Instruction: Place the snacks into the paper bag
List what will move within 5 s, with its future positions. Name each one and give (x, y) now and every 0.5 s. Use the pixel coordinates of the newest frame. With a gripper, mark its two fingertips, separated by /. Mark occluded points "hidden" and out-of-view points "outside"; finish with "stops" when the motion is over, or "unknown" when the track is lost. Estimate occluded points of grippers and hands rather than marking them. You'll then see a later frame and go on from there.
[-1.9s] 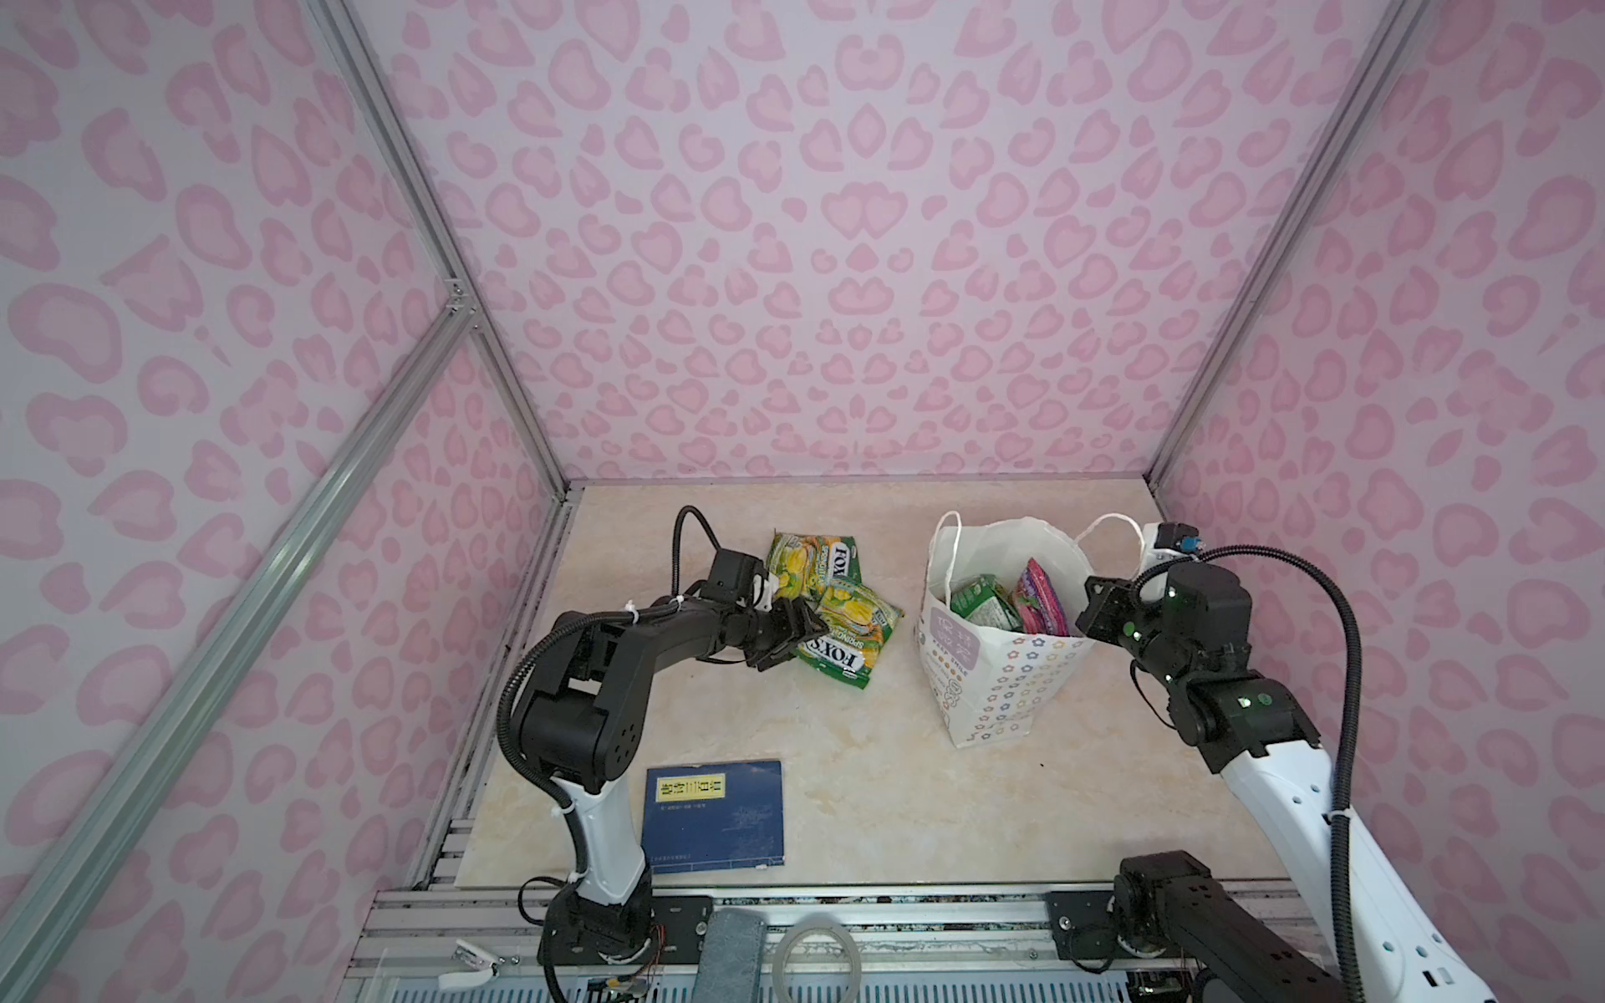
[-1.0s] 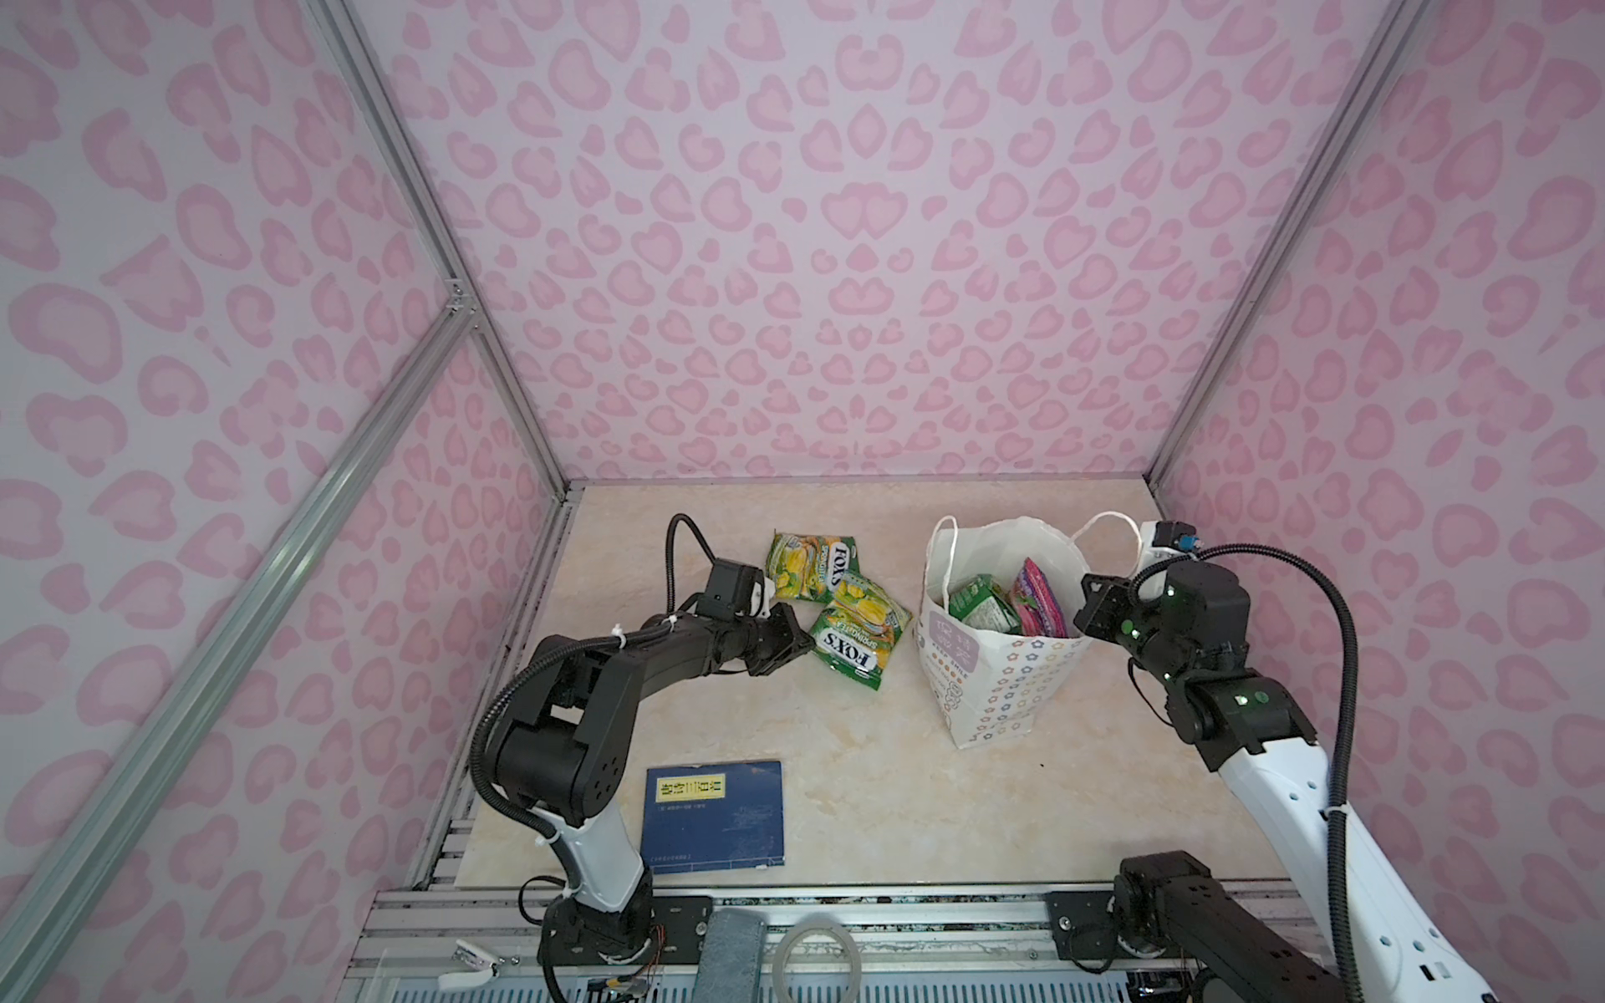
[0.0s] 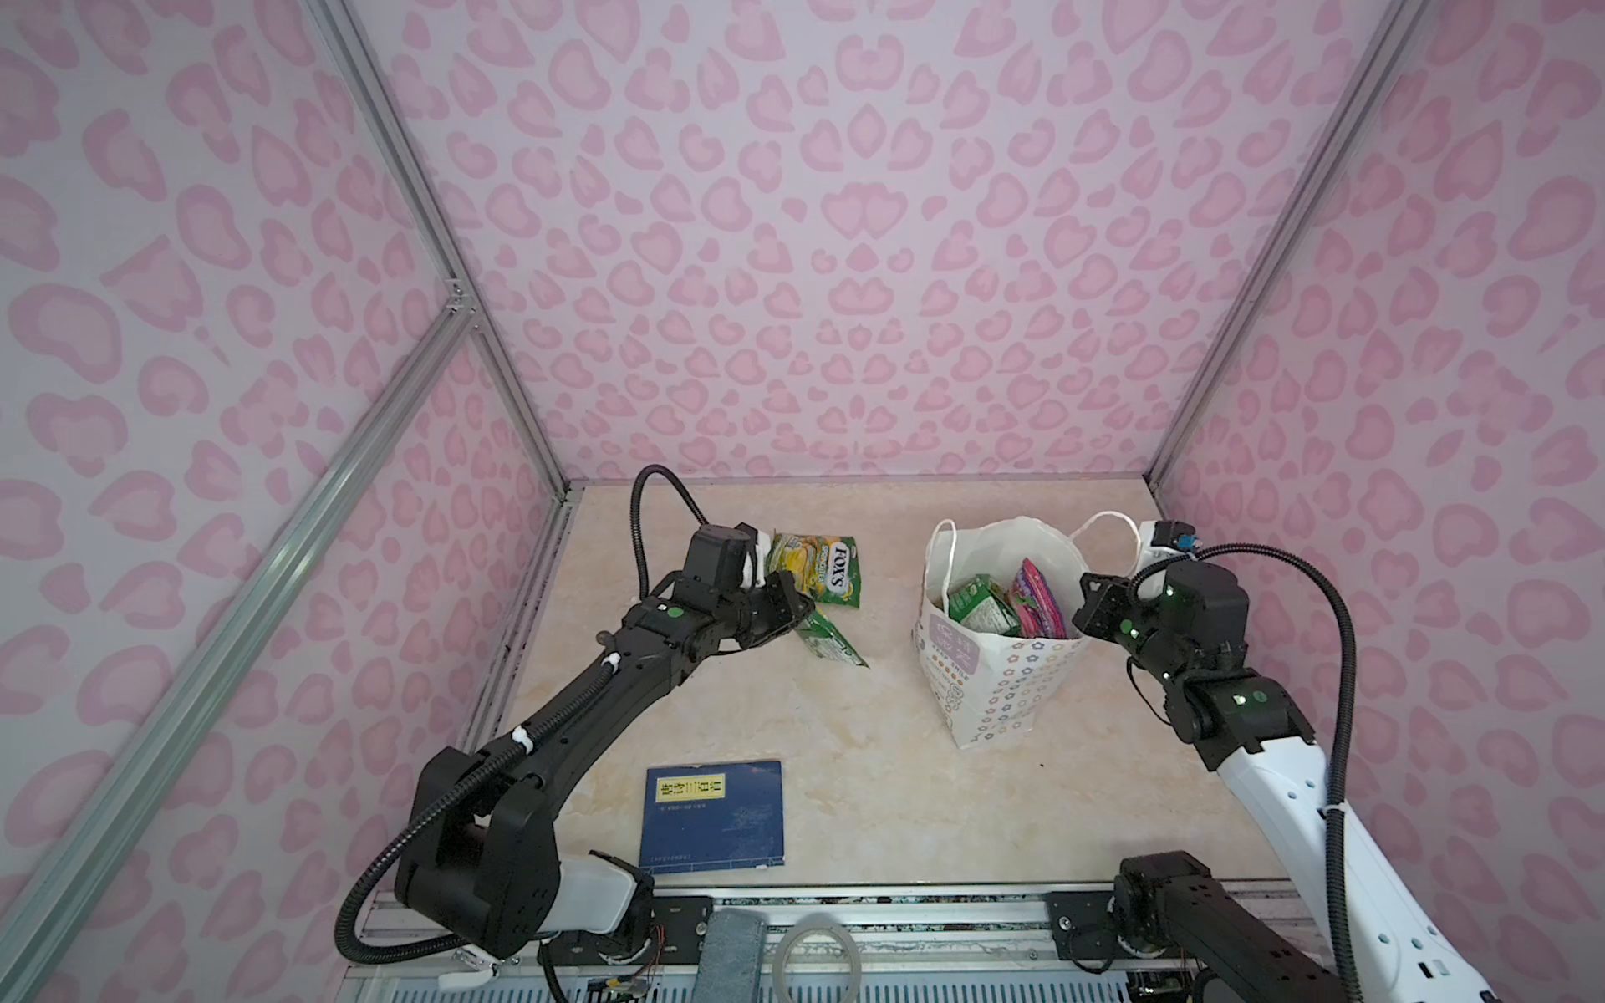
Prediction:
green and yellow Fox's candy packet: (825, 629) (833, 611) (860, 565) (923, 568) (986, 572) (1017, 580) (1000, 594) (983, 613) (978, 629) stops
robot's left gripper: (813, 606)/(815, 605) (818, 584)/(820, 583) (842, 503)/(844, 502) (910, 409)/(912, 409) (1010, 455)/(1012, 455) (1019, 526)/(1021, 526) (1016, 543)/(1018, 544) (996, 576)/(998, 576) (987, 618)/(989, 619) (982, 637)/(1002, 647) (960, 550)/(1034, 583)

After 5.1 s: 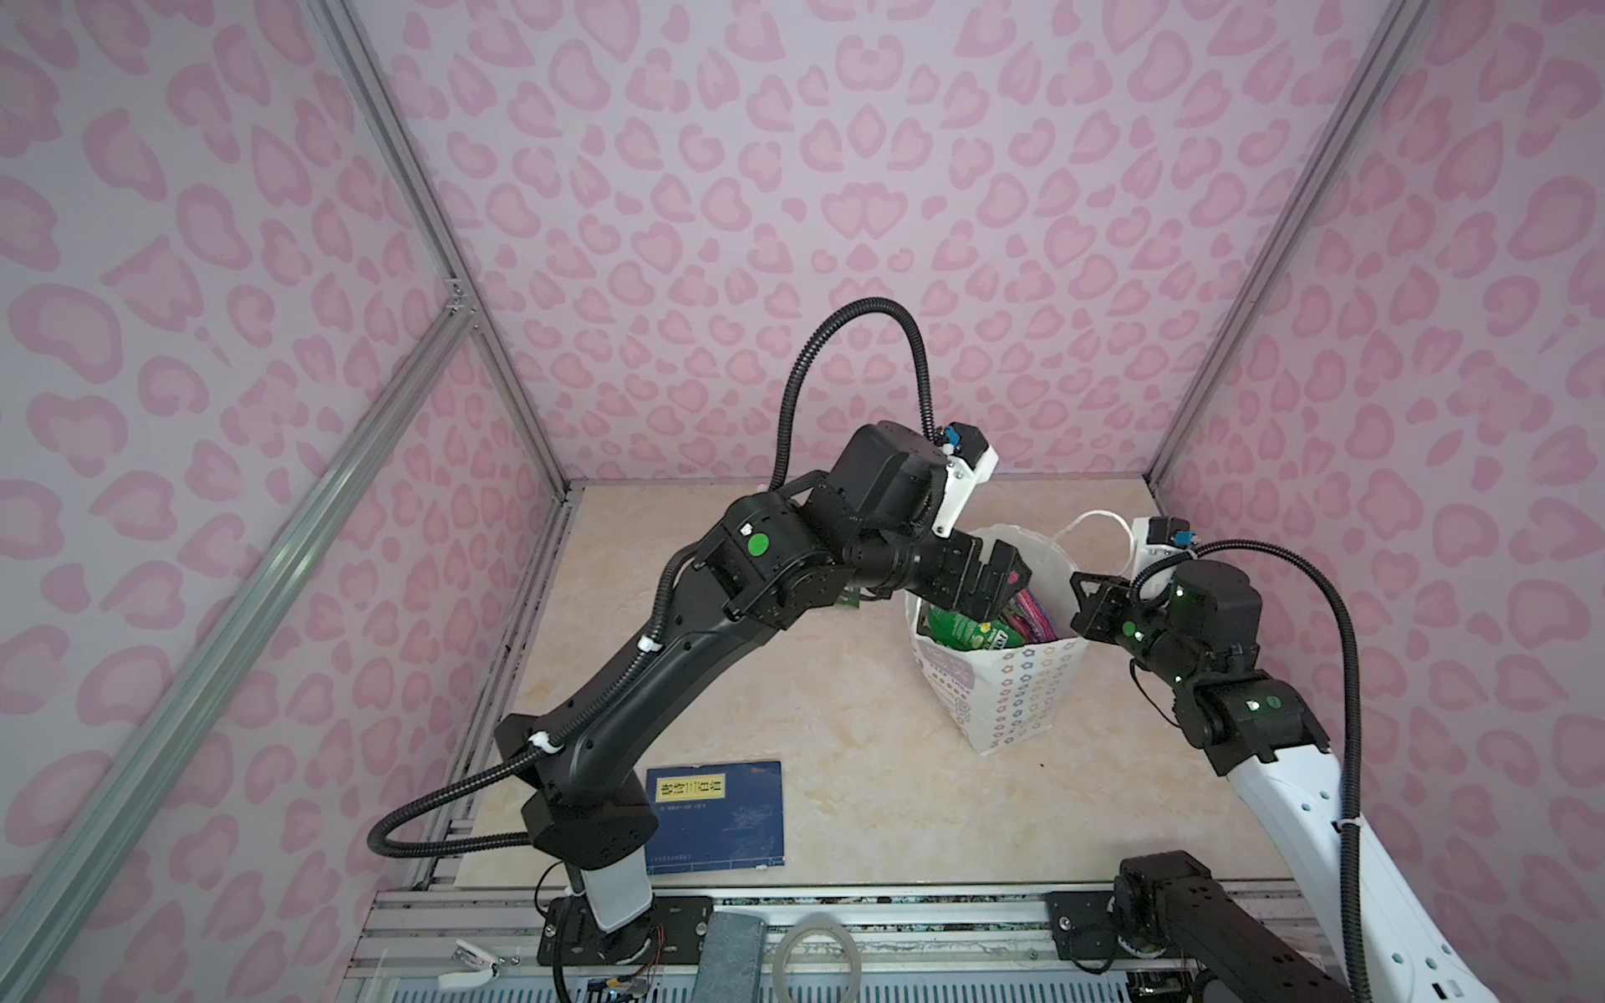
robot's left gripper: (951, 545)/(1027, 577) (868, 591)/(940, 607) (953, 562)/(956, 563) (928, 543)/(931, 543) (939, 508)/(942, 508) (923, 522)/(945, 523) (903, 525)/(976, 527) (880, 542)/(951, 553) (759, 552)/(823, 544) (732, 588)/(783, 566) (754, 585)/(797, 569)
robot's right gripper: (1074, 576)/(1076, 577) (1074, 575)/(1076, 575) (1065, 548)/(1102, 558) (1089, 531)/(1121, 541) (1083, 511)/(1085, 511) (1085, 513)/(1087, 513) (1102, 511)/(1104, 511) stops

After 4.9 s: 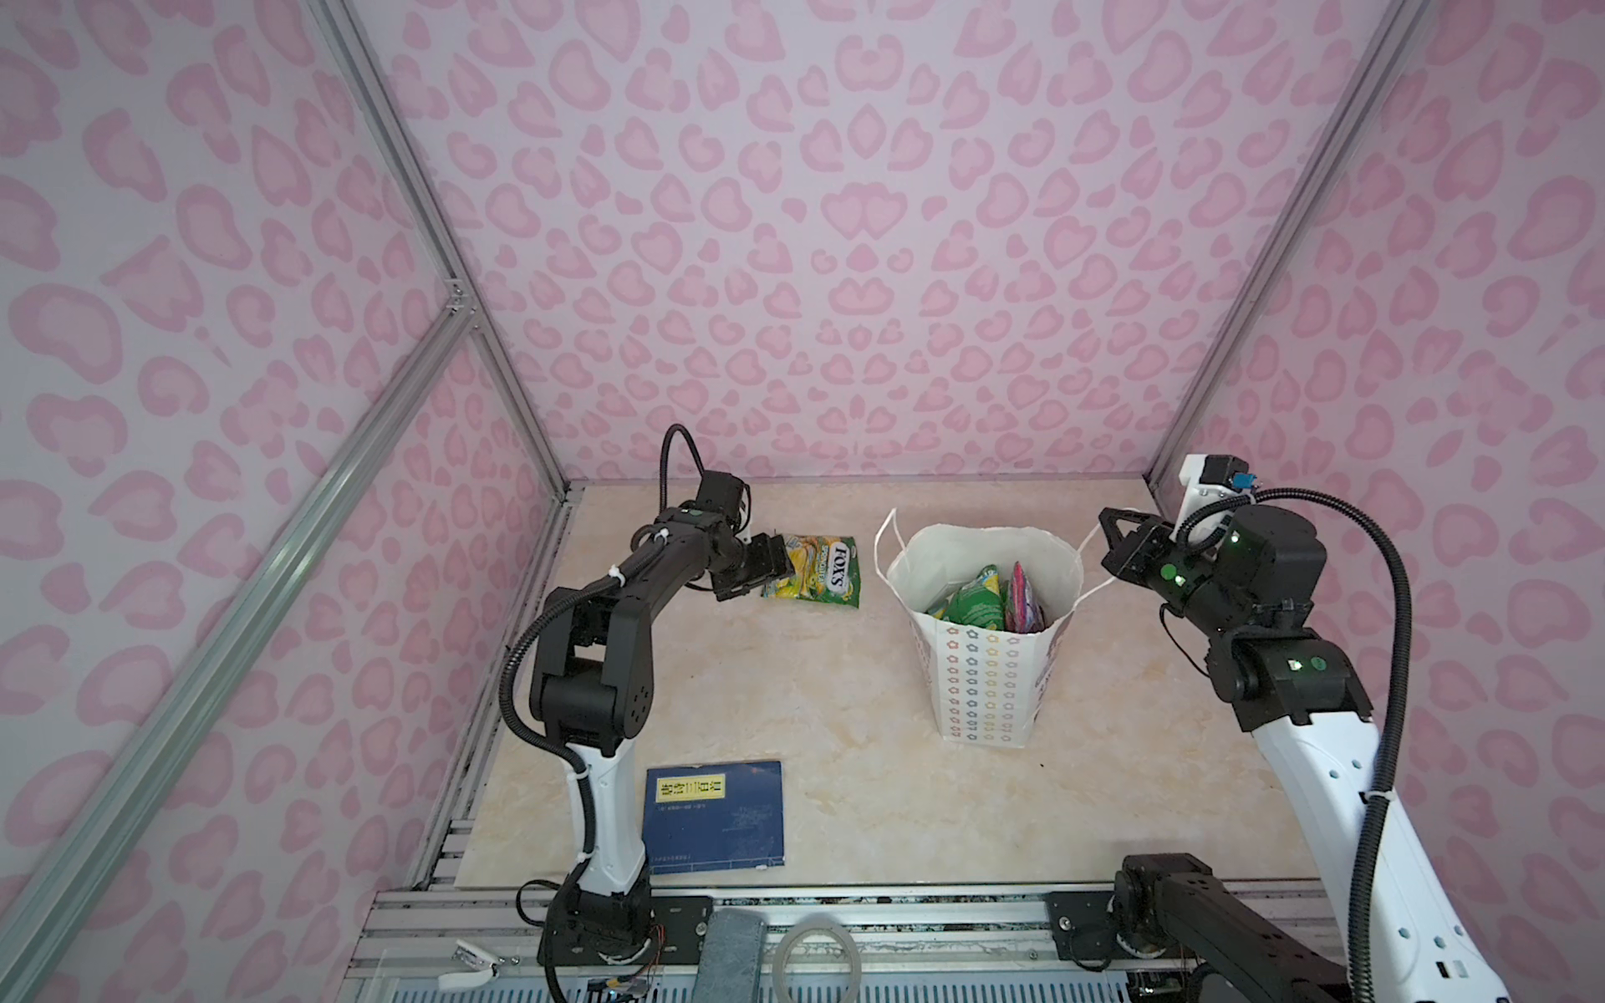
green and yellow Fox's candy packet: (812, 569) (812, 569) (821, 565) (817, 574) (811, 585) (805, 597) (803, 587) (784, 566) (798, 516) (917, 474) (998, 505)
robot's left gripper: (752, 587)/(794, 570) (757, 589)/(799, 575) (777, 587)/(808, 576) (785, 586)/(795, 582) (788, 588)/(790, 587) (788, 573)/(790, 572) (787, 565)/(789, 564) (762, 540)/(764, 540) (769, 486)/(770, 486) (903, 429)/(905, 429) (989, 456)/(991, 456)

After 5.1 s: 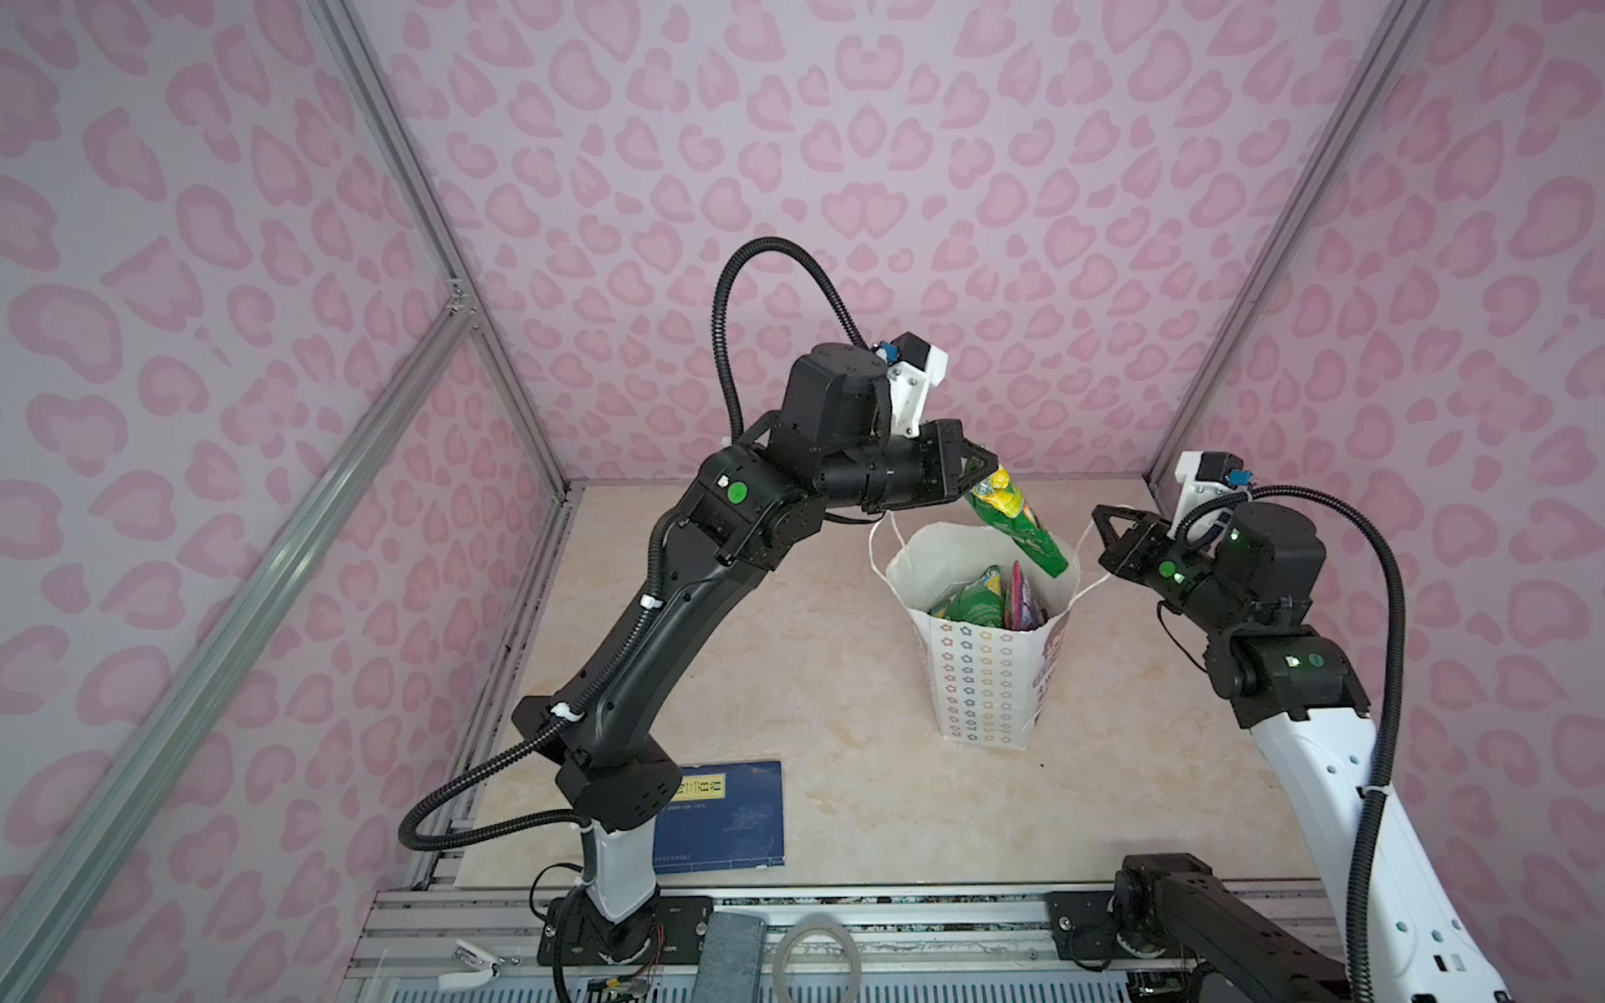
green and yellow Fox's candy packet: (1011, 514) (1009, 552) (1008, 589) (998, 605) (990, 611) (978, 608) (976, 607) (977, 607) (982, 608) (969, 605) (929, 594)
white dotted paper bag: (988, 632) (989, 632) (990, 632) (999, 632) (1001, 632) (997, 632) (996, 632) (996, 632) (999, 632) (982, 627) (936, 614)
robot's left gripper: (994, 462)/(996, 462) (985, 507)/(987, 507) (1018, 549)/(1020, 548) (999, 595)/(1001, 595) (976, 608)/(1006, 611) (991, 552)/(1055, 558) (858, 548)/(926, 555) (866, 539)/(907, 541) (906, 537)/(909, 536) (946, 515)/(948, 514) (906, 490)/(908, 489)
robot's right gripper: (1097, 509)/(1099, 510) (1100, 511)/(1102, 512) (1099, 511)/(1101, 512) (1099, 512)/(1101, 513) (1101, 510)/(1102, 511) (1101, 509)/(1103, 509) (1101, 509)/(1103, 509) (1101, 509)/(1103, 509) (1099, 509)/(1101, 510) (1084, 513)/(1085, 514) (1003, 514)/(1005, 514)

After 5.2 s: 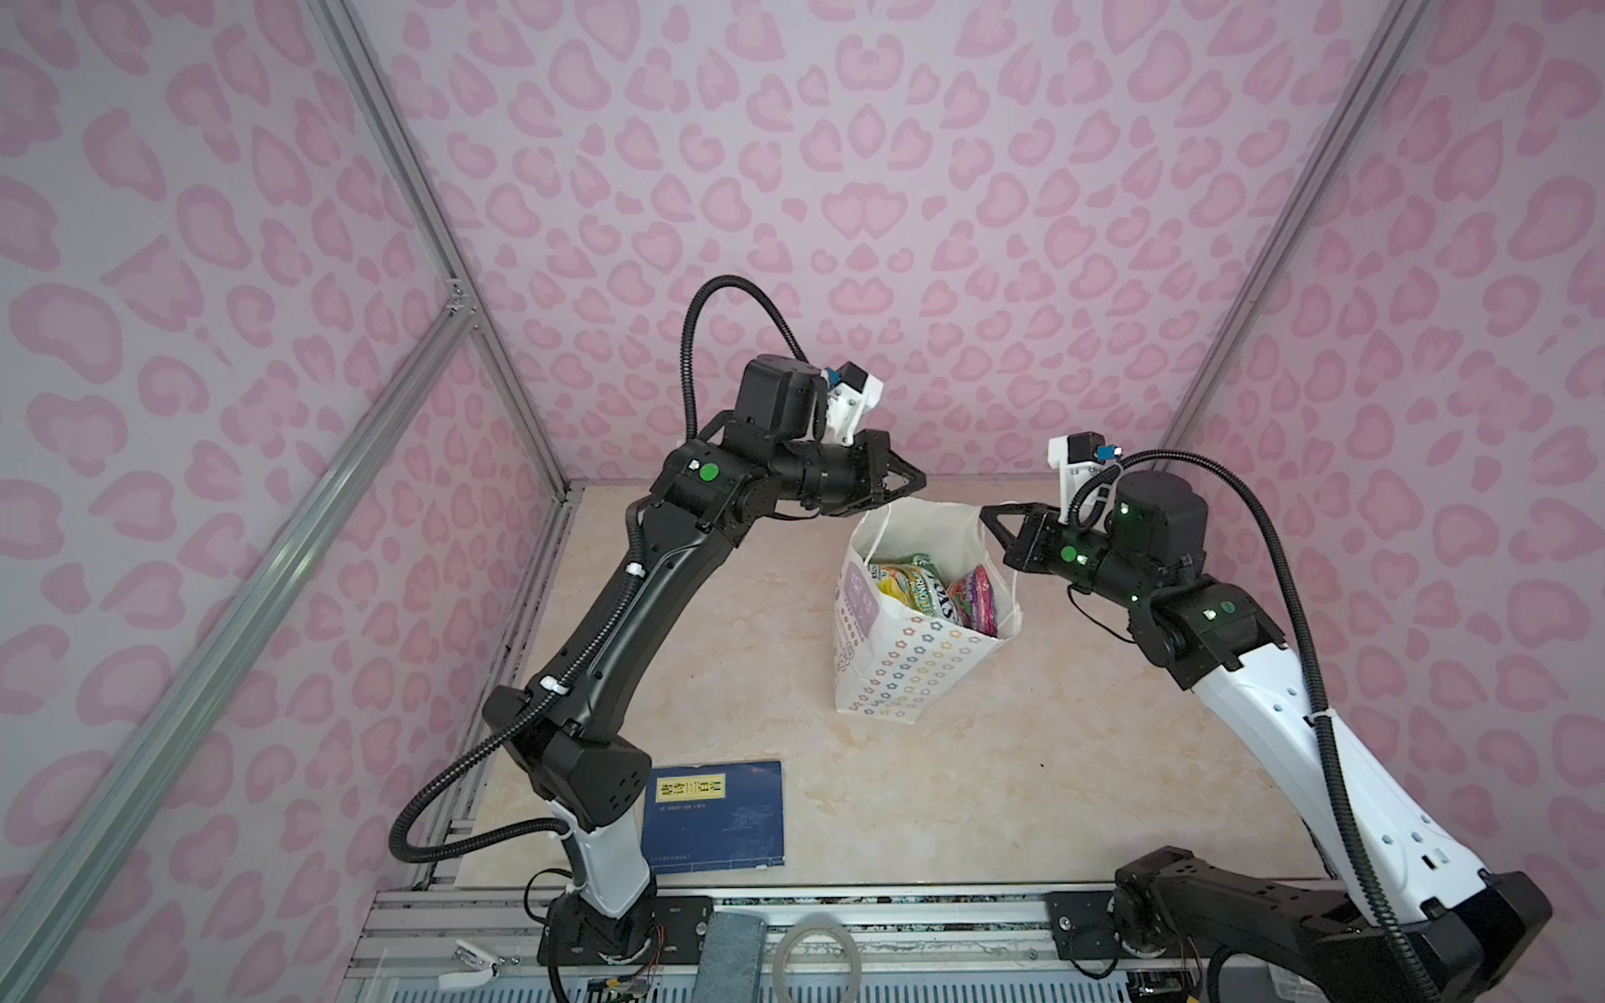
green and yellow Fox's candy packet: (913, 589) (874, 588) (866, 596) stops
white dotted paper bag: (918, 609) (884, 601) (876, 616) stops
robot's left gripper: (919, 478)/(921, 477) (851, 482)/(853, 481) (844, 508)/(846, 507) (829, 512)/(863, 493) (803, 530)/(852, 511) (767, 548)/(821, 531) (735, 564)/(786, 547) (655, 590)/(715, 571) (554, 679)/(614, 630) (550, 689)/(608, 647) (577, 651)/(640, 625)
robot's right gripper: (982, 512)/(984, 512) (949, 504)/(950, 505) (943, 516)/(944, 517) (938, 502)/(967, 508) (934, 498)/(981, 509) (945, 498)/(998, 511) (973, 505)/(1032, 514) (1087, 519)/(1156, 540) (1120, 570)/(1186, 606) (1113, 595)/(1178, 626) (1092, 621)/(1161, 637)

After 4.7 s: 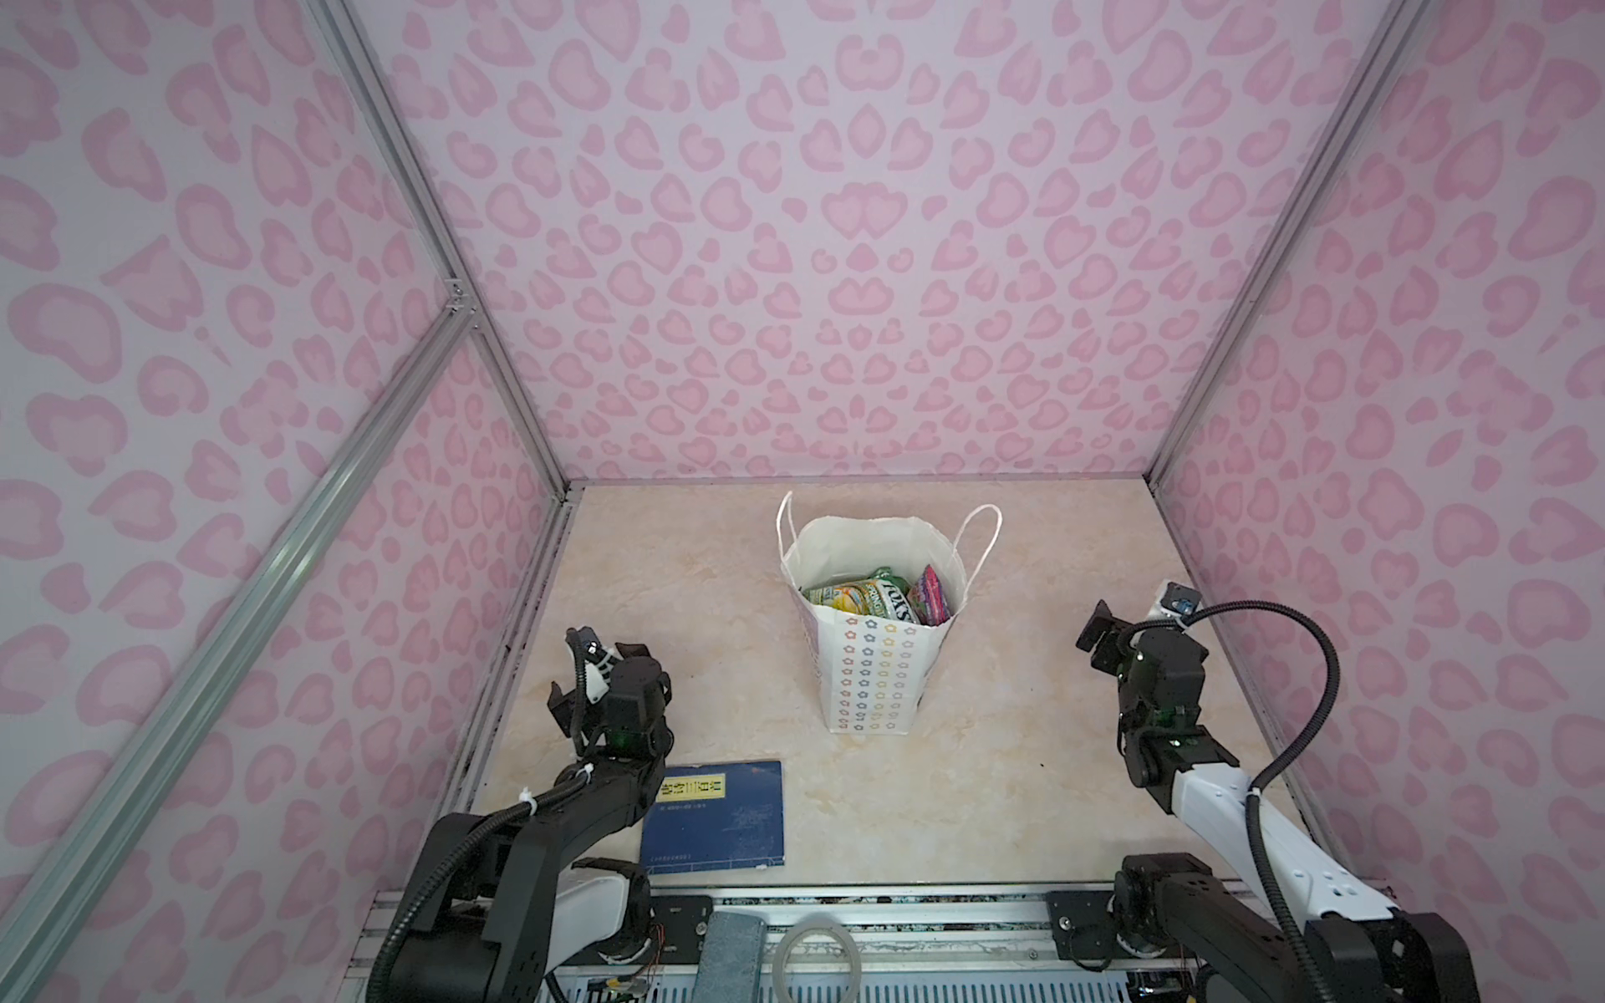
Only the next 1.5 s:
robot's left gripper: (558, 682)/(618, 646) (581, 638)/(645, 616) (591, 625)/(653, 607) (593, 625)/(655, 608)
robot's right gripper: (1102, 605)/(1170, 630) (1084, 618)/(1154, 629) (1079, 591)/(1150, 598) (1050, 628)/(1114, 630)

